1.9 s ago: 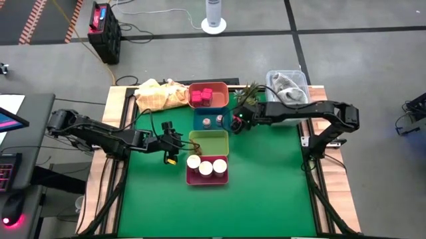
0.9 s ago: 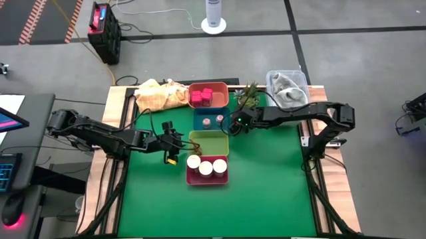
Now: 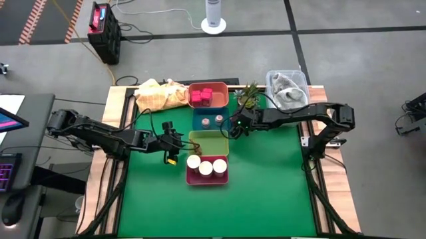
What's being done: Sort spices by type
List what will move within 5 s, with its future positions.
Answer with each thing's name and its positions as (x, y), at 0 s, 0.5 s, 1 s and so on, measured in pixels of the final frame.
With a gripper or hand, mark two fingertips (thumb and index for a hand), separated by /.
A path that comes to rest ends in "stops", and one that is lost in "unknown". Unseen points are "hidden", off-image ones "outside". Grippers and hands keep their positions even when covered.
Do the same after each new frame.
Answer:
pink spice container: (235, 124) (234, 123) (231, 119) (223, 97) stops
robot's left gripper: (185, 135)/(186, 144) (185, 135)/(186, 144) (183, 136)/(184, 144) (185, 135)/(186, 143) (185, 135)/(186, 143) (185, 135)/(187, 143) (185, 135)/(187, 143) (187, 138)/(188, 147) (189, 140)/(189, 149) (189, 145)/(188, 154) (188, 146)/(187, 155)
robot's right gripper: (234, 128)/(241, 122) (235, 133)/(241, 125) (231, 120)/(238, 111) (222, 98)/(230, 91) (219, 95)/(227, 90) (216, 96)/(225, 90) (227, 106)/(237, 98) (243, 122)/(254, 114) (242, 120)/(257, 116) stops

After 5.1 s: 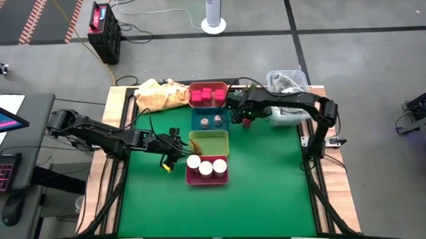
pink spice container: (247, 118) (248, 118) (247, 119) (245, 119) (245, 119) (241, 118) (218, 94) (216, 92) stops
robot's left gripper: (189, 146)/(187, 155) (189, 146)/(188, 155) (188, 146)/(187, 155) (188, 146)/(187, 155) (188, 146)/(187, 155) (188, 146)/(187, 155) (190, 144)/(188, 153) (191, 134)/(192, 143) stops
robot's right gripper: (242, 119)/(258, 116) (240, 117)/(255, 114) (239, 117)/(255, 115) (239, 118)/(251, 115) (239, 120)/(248, 118) (235, 118)/(244, 115) (220, 97)/(228, 92) (219, 87)/(222, 78) (219, 93)/(220, 83) (220, 97)/(220, 87) (220, 98)/(220, 85)

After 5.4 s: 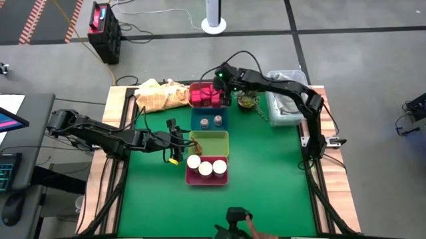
robot's left gripper: (191, 131)/(193, 140) (185, 124)/(188, 133) (186, 129)/(189, 138) (179, 127)/(182, 136) (174, 128)/(177, 137) (174, 133)/(176, 142) (167, 132)/(169, 140) (167, 138)/(167, 147) stops
robot's right gripper: (220, 94)/(223, 82) (223, 86)/(228, 74) (239, 103)/(245, 91) (266, 112)/(271, 100) (282, 115)/(285, 102) (296, 121)/(298, 105) (299, 135)/(297, 117) (277, 148)/(275, 131) (275, 150)/(272, 134) (271, 153)/(269, 137) (269, 155)/(267, 139)

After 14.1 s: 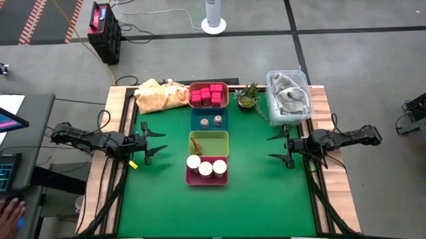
human hand: (0, 212)/(4, 201) outside outside outside outside outside outside outside outside outside (0, 224)/(9, 214)

